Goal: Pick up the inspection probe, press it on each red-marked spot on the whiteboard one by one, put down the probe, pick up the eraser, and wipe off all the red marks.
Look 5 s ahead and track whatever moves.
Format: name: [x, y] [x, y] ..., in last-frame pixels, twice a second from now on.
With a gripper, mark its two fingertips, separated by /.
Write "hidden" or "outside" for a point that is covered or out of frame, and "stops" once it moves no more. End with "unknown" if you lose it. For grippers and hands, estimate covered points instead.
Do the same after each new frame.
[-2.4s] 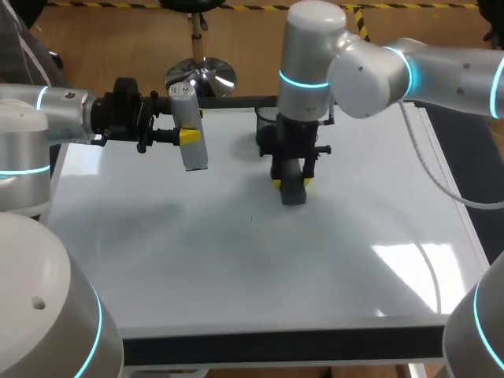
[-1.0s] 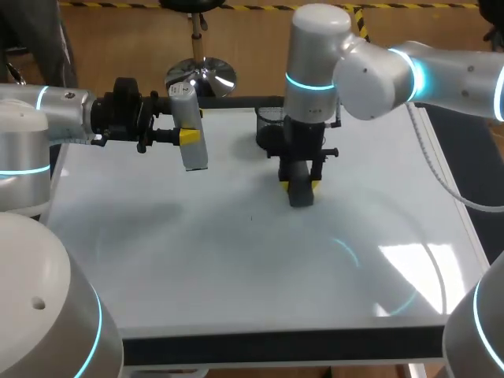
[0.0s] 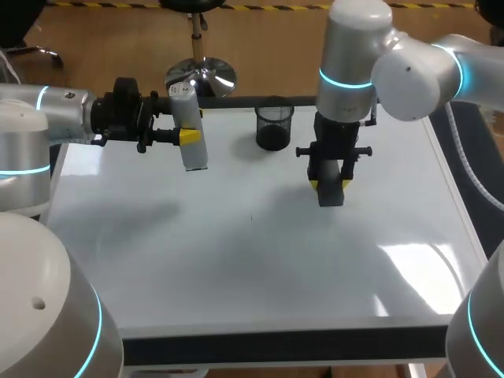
black whiteboard eraser: [330, 182] [336, 183] [337, 183] [343, 184] [364, 184] [392, 184] [407, 183] [408, 184] [405, 186] [402, 184] [397, 184]
robot's right gripper: [317, 189]/[338, 189] [323, 191]/[344, 190] [324, 191]/[345, 190] [327, 191]/[349, 190] [350, 192]/[371, 191] [381, 190]/[402, 191] [396, 190]/[417, 191] [394, 192]/[414, 192] [391, 192]/[412, 192] [382, 190]/[418, 190] [384, 180]/[422, 180]

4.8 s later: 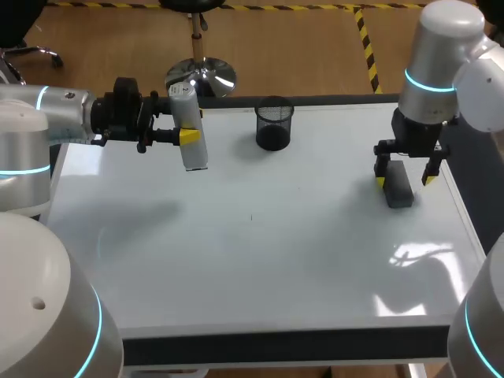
gray cylindrical inspection probe: [189, 126] [189, 126] [189, 125] [188, 125] [191, 123] [204, 114] [220, 99] [232, 82] [249, 67] [263, 62] [272, 63]
robot's left gripper: [202, 112]/[200, 130] [202, 112]/[200, 130] [202, 112]/[200, 130] [202, 112]/[200, 130] [202, 109]/[201, 126] [217, 100]/[215, 117] [233, 87]/[231, 102] [245, 70]/[242, 84] [262, 54]/[259, 68] [278, 51]/[274, 64] [288, 51]/[283, 64]
robot's right gripper: [383, 185]/[420, 185] [388, 172]/[427, 173] [389, 164]/[429, 165] stops

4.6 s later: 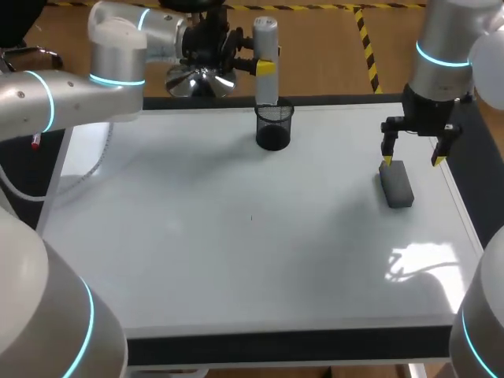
gray cylindrical inspection probe: [266, 61] [274, 63] [275, 68] [276, 73] [275, 78] [274, 83] [275, 90] [275, 95] [276, 97] [275, 100] [273, 102]
robot's left gripper: [280, 50]/[276, 63] [288, 52]/[283, 65] [291, 59]/[286, 71] [290, 63]/[286, 75] [290, 67]/[285, 80] [287, 72]/[283, 85] [288, 78]/[284, 92] [288, 84]/[284, 97] [288, 86]/[285, 99] [287, 89]/[284, 102] [284, 90]/[281, 103]

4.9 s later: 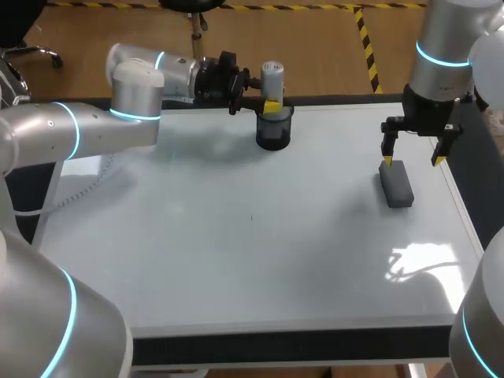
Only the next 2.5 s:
robot's left gripper: [284, 90]/[281, 103] [287, 88]/[283, 104] [289, 82]/[283, 104] [284, 74]/[279, 96] [278, 71]/[271, 92] [269, 68]/[262, 90]

